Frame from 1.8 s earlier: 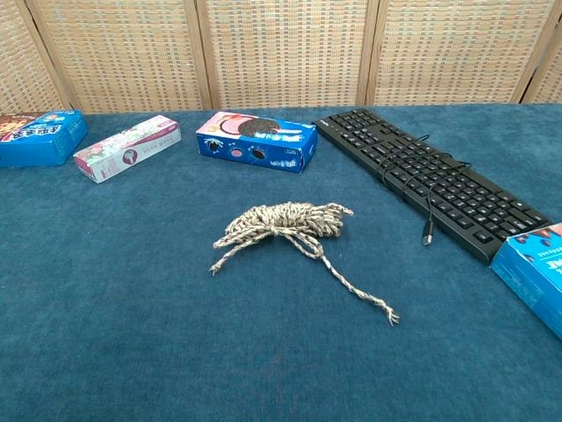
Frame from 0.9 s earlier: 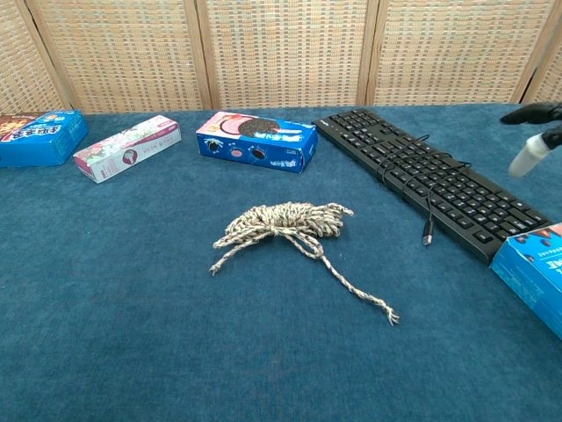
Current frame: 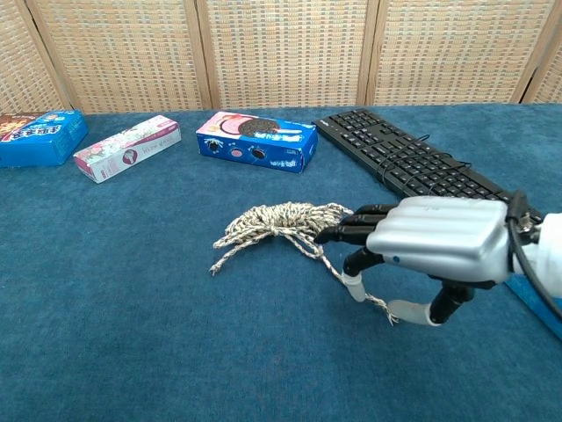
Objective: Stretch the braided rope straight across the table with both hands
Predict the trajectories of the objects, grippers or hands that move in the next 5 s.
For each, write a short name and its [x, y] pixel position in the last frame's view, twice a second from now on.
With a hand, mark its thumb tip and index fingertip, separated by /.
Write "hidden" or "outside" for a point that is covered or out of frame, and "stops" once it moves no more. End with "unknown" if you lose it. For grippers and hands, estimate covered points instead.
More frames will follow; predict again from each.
left robot hand: outside outside outside outside outside outside outside outside [55, 236]/[83, 192] [137, 248]/[156, 212] [167, 261]/[179, 234]
right robot hand: [390, 307]/[361, 300] [387, 309]/[371, 313] [410, 273]/[399, 277] [406, 275]/[393, 266] [402, 277]/[388, 258] [401, 274]/[394, 263] [398, 270]/[394, 264] [394, 249]/[390, 246] [398, 231]/[394, 227] stops

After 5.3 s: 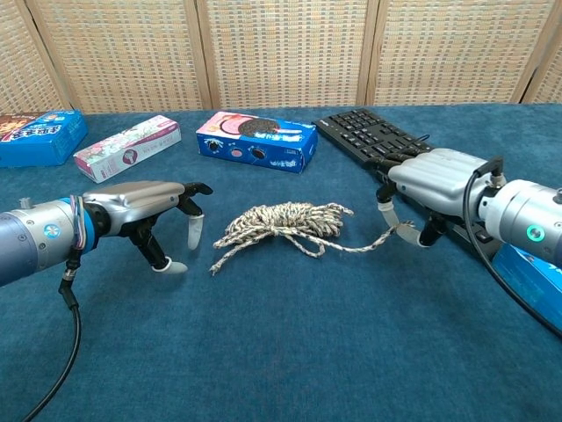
braided rope bundle: [288, 224] [288, 224] [289, 224] [289, 224] [289, 224] [289, 224] [288, 225] [282, 227] [274, 220] [255, 226] [256, 230]
left robot hand: [184, 269]/[192, 247] [202, 266]/[207, 251] [218, 271]/[222, 258] [220, 273]/[223, 264] [220, 272]/[224, 266] [222, 270]/[225, 266] [215, 263]/[217, 259] [168, 234]/[171, 230] [77, 198]/[82, 193] [30, 188]/[35, 184] [11, 189]/[31, 105]
right robot hand: [399, 229]/[394, 225] [397, 234]/[393, 230] [402, 235]/[398, 231] [403, 235]/[398, 232] [403, 235]/[399, 232] [404, 236]/[399, 233] [406, 233]/[402, 229] [421, 216]/[417, 212] [468, 191]/[463, 187] [507, 185]/[501, 180] [522, 200]/[478, 105]

